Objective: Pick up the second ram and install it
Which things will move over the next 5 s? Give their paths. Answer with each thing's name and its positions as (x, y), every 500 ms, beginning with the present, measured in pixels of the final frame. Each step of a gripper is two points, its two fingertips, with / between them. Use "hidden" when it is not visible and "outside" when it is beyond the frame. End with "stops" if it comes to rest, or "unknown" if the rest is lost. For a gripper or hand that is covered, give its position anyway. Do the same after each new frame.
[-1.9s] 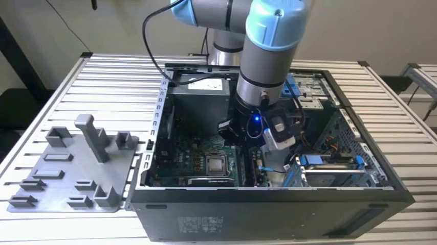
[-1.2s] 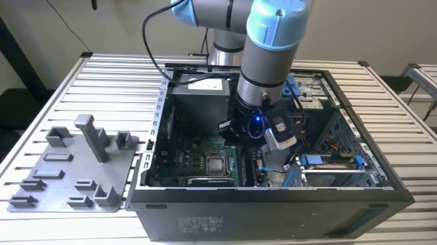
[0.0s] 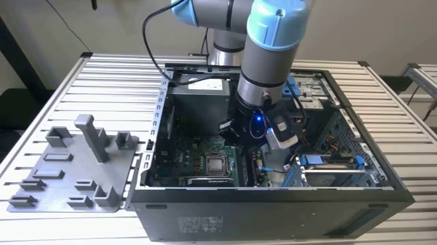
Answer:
gripper: (245, 153)/(243, 153) (245, 153)/(243, 153) (245, 153)/(243, 153) (245, 153)/(243, 153) (244, 154)/(243, 154) (244, 154)/(243, 154) (244, 154)/(243, 154) (244, 154)/(242, 154) (246, 154)/(241, 154) (247, 148)/(242, 148) (249, 144)/(243, 144)

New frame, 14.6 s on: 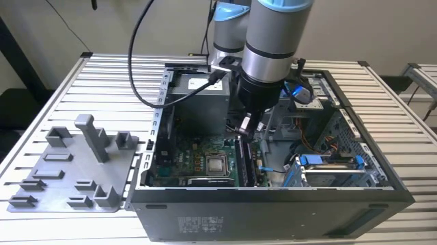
gripper: (247, 140)/(247, 140) (247, 140)/(247, 141) (246, 142)/(246, 142) (246, 144)/(246, 144) (245, 145)/(245, 145) (245, 146)/(245, 147) (245, 149)/(245, 149) (245, 151)/(245, 151) (245, 153)/(245, 153) stops

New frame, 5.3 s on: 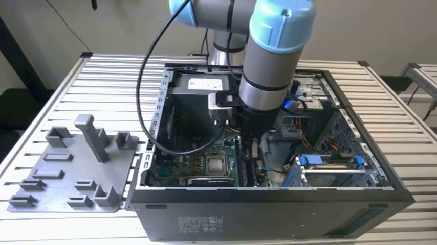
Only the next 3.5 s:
gripper: (245, 157)/(245, 157) (244, 159)/(244, 159) (244, 159)/(244, 160) (245, 156)/(245, 156) (246, 152)/(246, 152) (247, 147)/(247, 147) stops

